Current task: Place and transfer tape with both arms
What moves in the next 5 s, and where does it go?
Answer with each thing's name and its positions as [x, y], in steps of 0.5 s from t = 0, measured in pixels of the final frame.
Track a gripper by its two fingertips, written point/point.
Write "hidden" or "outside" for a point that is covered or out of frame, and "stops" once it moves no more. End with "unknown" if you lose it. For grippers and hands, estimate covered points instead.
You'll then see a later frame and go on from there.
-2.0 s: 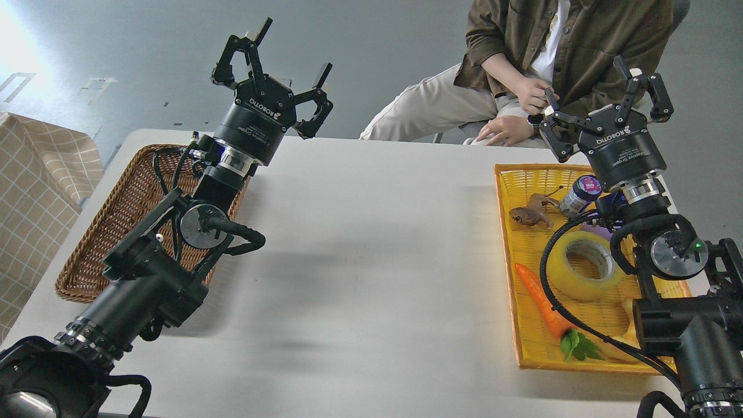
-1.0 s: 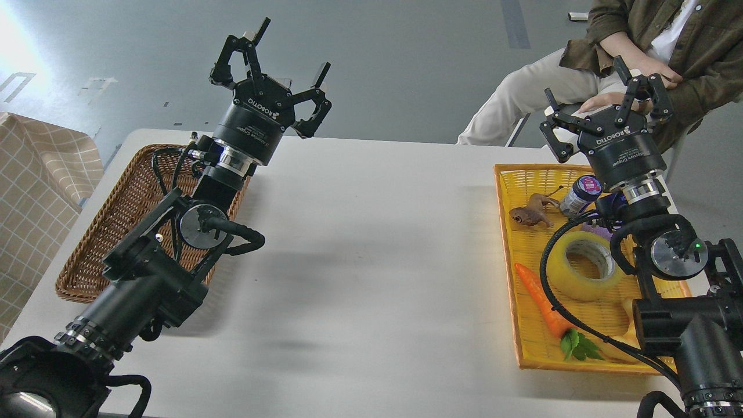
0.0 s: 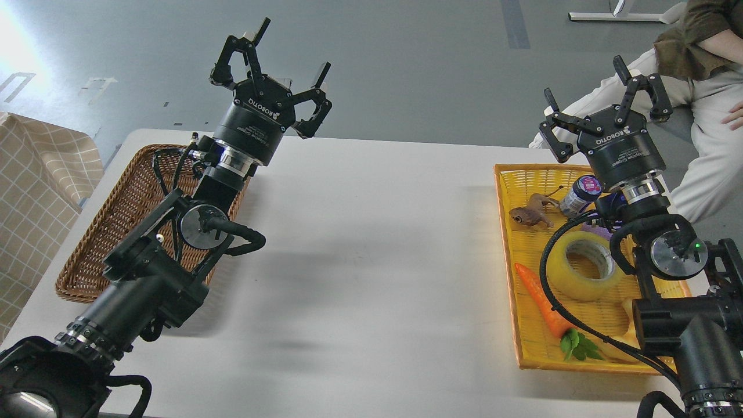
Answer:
robot's right gripper: [615, 60]/[551, 89] [615, 60]/[551, 89] [616, 60]/[552, 89] [632, 61]/[573, 102] [627, 66]/[602, 122] [601, 121]/[630, 152] [636, 195]/[683, 211] [618, 230]/[665, 237] [607, 252]/[642, 258] [604, 256]/[624, 260] [615, 258]/[615, 258]

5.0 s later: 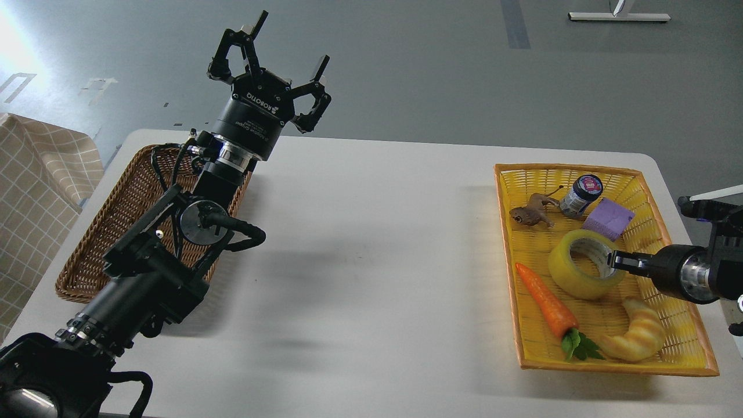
yellow tape roll: [585, 264] [578, 210] [469, 159] [402, 218] [374, 238] [379, 246] [385, 248] stops
robot's left gripper: [264, 16]/[320, 56] [264, 18]/[320, 57] [264, 16]/[320, 55] [264, 12]/[321, 52] [264, 11]/[321, 50] [259, 8]/[317, 48] [258, 8]/[317, 47] [258, 7]/[316, 47] [261, 5]/[319, 46] [268, 12]/[323, 54] [315, 22]/[349, 72]
robot's right gripper: [614, 257]/[614, 257] [610, 201]/[610, 201] [501, 144]/[501, 144] [415, 202]/[415, 202] [393, 220]/[393, 220] [401, 231]/[401, 231] [404, 233]/[406, 232] [386, 233]/[427, 221] [412, 149]/[453, 157] [556, 38]/[534, 94] outside/[579, 39]

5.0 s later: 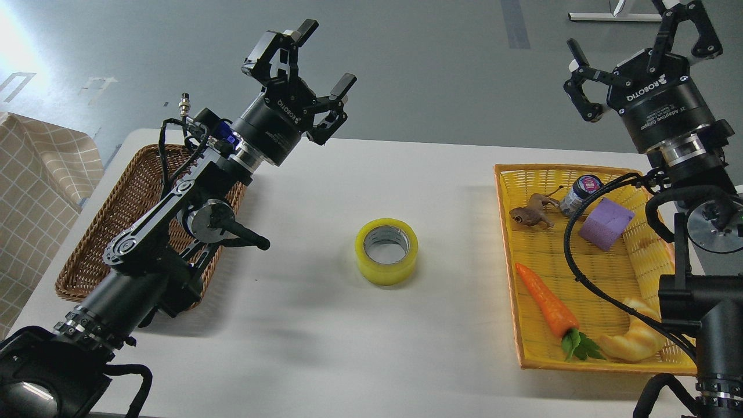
yellow tape roll: [387, 251] [387, 251] [387, 251] [387, 251] [387, 251] [387, 251] [380, 247] [355, 166] [266, 140] [186, 191] [163, 217]
robot's left gripper: [311, 23]/[348, 72] [404, 33]/[390, 63] [441, 180]/[408, 153] [399, 219]/[371, 189] [389, 230]/[360, 202] [386, 230]/[376, 220] [364, 235]/[364, 235] [351, 142]/[351, 142] [250, 116]/[250, 116] [163, 170]/[163, 170] [146, 200]/[146, 200]
robot's right gripper: outside/[575, 39] [677, 42]/[599, 73] [684, 71]/[608, 97] [704, 79]/[627, 99] [705, 82]/[627, 102] [703, 88]/[627, 108] [703, 90]/[626, 109] [705, 89]/[629, 108] [704, 89]/[628, 108] stops

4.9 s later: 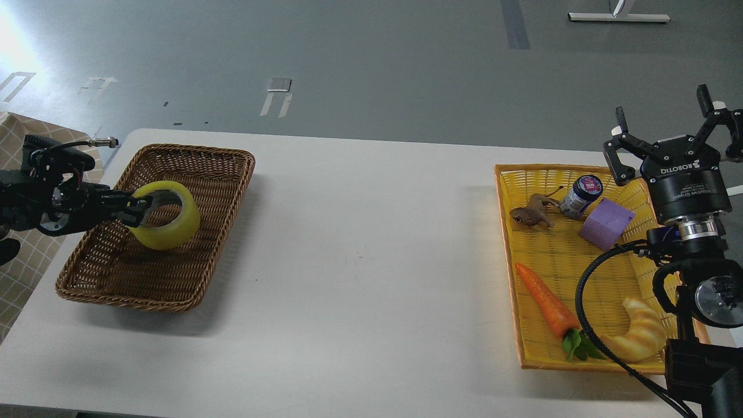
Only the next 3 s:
yellow tape roll: [164, 215] [161, 226] [161, 232] stops
robot's left gripper: [146, 199]/[146, 199] [142, 214]/[142, 214] [158, 220]/[123, 206] [210, 89]/[175, 96] outside/[286, 11] outside outside
robot's right gripper: [699, 89]/[623, 108] [699, 92]/[624, 111] [700, 91]/[624, 111] [700, 88]/[624, 108] [681, 52]/[605, 84] [669, 5]/[593, 43] outside/[546, 36]

